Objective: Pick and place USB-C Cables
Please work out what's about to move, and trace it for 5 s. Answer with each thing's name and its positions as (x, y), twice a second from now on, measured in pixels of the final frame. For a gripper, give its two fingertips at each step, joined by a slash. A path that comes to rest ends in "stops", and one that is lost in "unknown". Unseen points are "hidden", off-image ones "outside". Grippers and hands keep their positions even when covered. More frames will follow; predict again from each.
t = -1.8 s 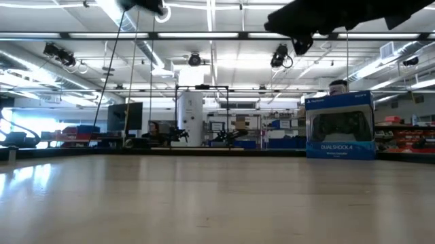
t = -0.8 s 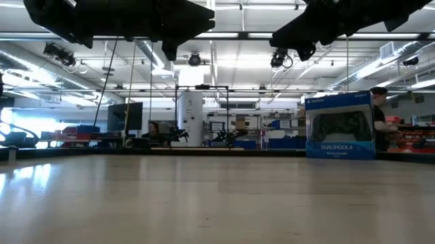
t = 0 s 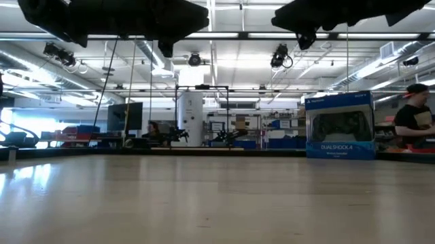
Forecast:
white plastic bin: hidden hidden hidden hidden hidden hidden hidden hidden (74, 126) (95, 136) (120, 138)
robot's left gripper: (210, 22)/(209, 14) (185, 21)/(185, 17) (185, 13)/(183, 5) (70, 50)/(55, 29) outside outside outside (101, 124)/(101, 124) (147, 119)/(147, 119) (184, 93)/(181, 94) (183, 45)/(181, 42)
robot's right gripper: (275, 17)/(271, 24) (291, 25)/(289, 31) (293, 26)/(289, 32) (294, 29)/(291, 35) (297, 30)/(293, 37) (300, 33)/(296, 40) (299, 27)/(295, 35) (299, 28)/(295, 35) (296, 32)/(292, 38) (292, 35)/(289, 41) (295, 37)/(292, 44)

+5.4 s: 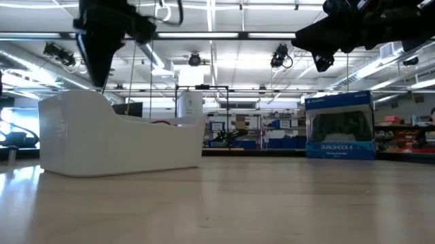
white plastic bin: (120, 138) (120, 138) (118, 138) (125, 139) (154, 139) (184, 140) (209, 140) (215, 140) stops
red USB-C cables: (160, 127) (159, 127) (157, 128) (164, 128) (189, 128) (214, 128) (235, 127) (239, 129) (244, 130) stops
robot's left gripper: (101, 87)/(103, 87) (100, 114)/(109, 115) (118, 135)/(121, 136) (156, 136)/(156, 136) (194, 137)/(194, 137) (225, 135)/(225, 135) (238, 128)/(238, 128) (240, 131)/(240, 131) (240, 137)/(241, 137) stops
robot's right gripper: (295, 37)/(292, 43) (296, 36)/(292, 42) (296, 36)/(292, 43) (296, 36)/(292, 42) (293, 38)/(290, 44) (299, 47)/(295, 53) (309, 49)/(304, 55) stops

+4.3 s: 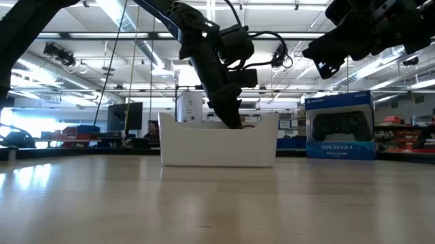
robot's left gripper: (242, 136)/(242, 136) (242, 137)/(243, 137) (243, 130)/(244, 131) (244, 102)/(245, 100) (250, 62)/(252, 56) (202, 52)/(201, 47) (165, 69)/(165, 69) (147, 81)/(147, 81) (141, 97)/(141, 97) (136, 84)/(136, 84) (122, 92)/(122, 92)
robot's right gripper: (308, 48)/(303, 54) (309, 48)/(303, 54) (309, 49)/(304, 55) (312, 52)/(306, 58) (309, 53)/(305, 59) (302, 60)/(301, 62) (312, 79)/(312, 79) (325, 89)/(325, 89) (329, 93)/(329, 93) (332, 82)/(332, 82) (332, 82)/(332, 82)

